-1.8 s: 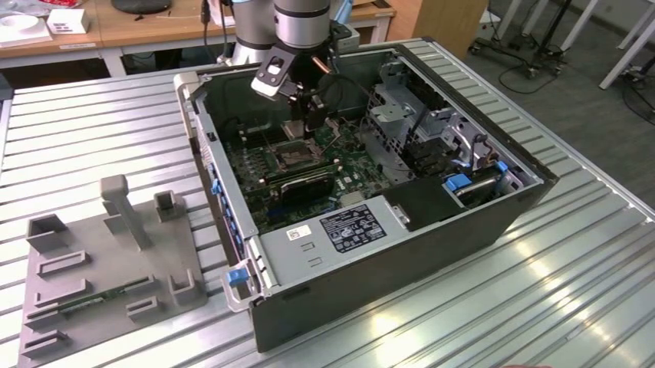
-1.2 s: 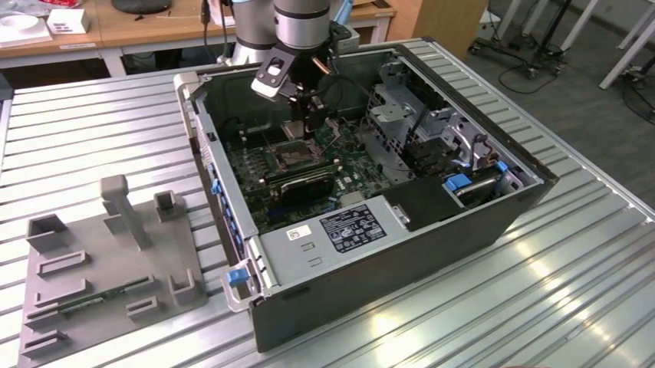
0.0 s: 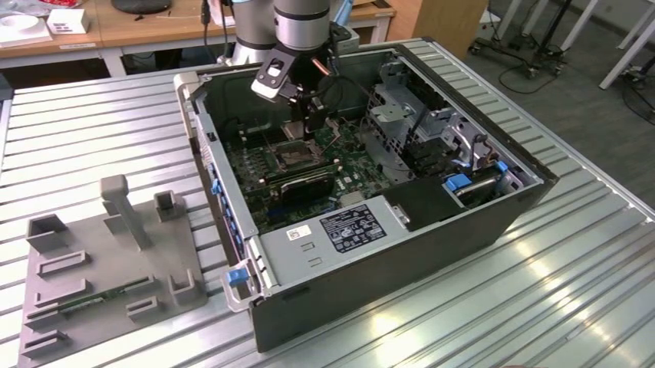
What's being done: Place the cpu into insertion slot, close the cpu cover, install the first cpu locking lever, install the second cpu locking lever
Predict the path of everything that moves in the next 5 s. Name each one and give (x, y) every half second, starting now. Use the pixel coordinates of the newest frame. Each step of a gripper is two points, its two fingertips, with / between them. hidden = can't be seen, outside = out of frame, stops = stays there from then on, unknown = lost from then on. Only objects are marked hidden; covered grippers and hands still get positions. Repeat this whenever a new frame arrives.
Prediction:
square silver CPU: (296, 130) (296, 130) (296, 131) (297, 133) (297, 136) (297, 139) (297, 142) (296, 144) (296, 146) stops
gripper: (311, 142)/(301, 127) (311, 143)/(301, 127) (311, 143)/(301, 128) (311, 145)/(300, 130) (310, 148)/(300, 133) (310, 151)/(300, 136) (310, 152)/(300, 137) (309, 155)/(299, 140) stops

